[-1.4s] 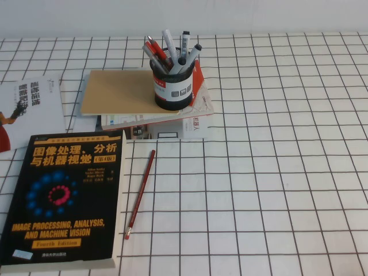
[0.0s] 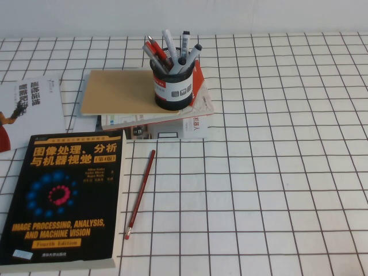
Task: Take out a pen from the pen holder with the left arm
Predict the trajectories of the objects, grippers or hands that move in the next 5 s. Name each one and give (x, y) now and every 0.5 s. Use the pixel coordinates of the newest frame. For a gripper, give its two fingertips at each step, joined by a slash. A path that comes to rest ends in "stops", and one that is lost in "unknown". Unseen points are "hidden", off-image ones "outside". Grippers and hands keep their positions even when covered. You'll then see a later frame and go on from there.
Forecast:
white marker with black cap: (173, 78) (173, 78) (173, 78) (173, 78) (173, 78) (173, 78) (172, 78) (172, 73) (168, 52) (151, 16) (129, 63)
black mesh pen holder: (173, 82) (173, 82) (173, 82) (173, 82) (173, 82) (173, 82) (173, 82) (175, 82) (181, 83) stops
black robot gripper: outside outside outside (76, 69)/(97, 74) (114, 62)/(136, 72) (152, 56)/(175, 71) (171, 52)/(191, 68) (177, 50)/(184, 57) (178, 29)/(182, 37) outside (118, 60)/(127, 63)

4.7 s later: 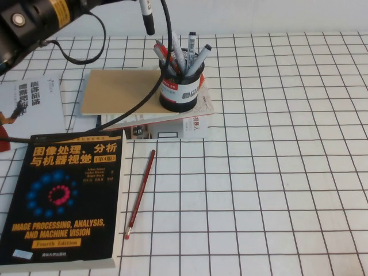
white marker with black cap: (144, 2) (118, 105) (151, 196) (143, 202) (148, 194) (164, 196) (180, 199) (190, 201) stops
black robot gripper: outside (118, 60)/(127, 63) (152, 163)/(163, 165) (142, 171)/(154, 173) (141, 161)/(153, 163) (128, 147)/(139, 149) (115, 133)/(125, 136) (94, 164)/(103, 168) (74, 225)/(82, 229) outside outside

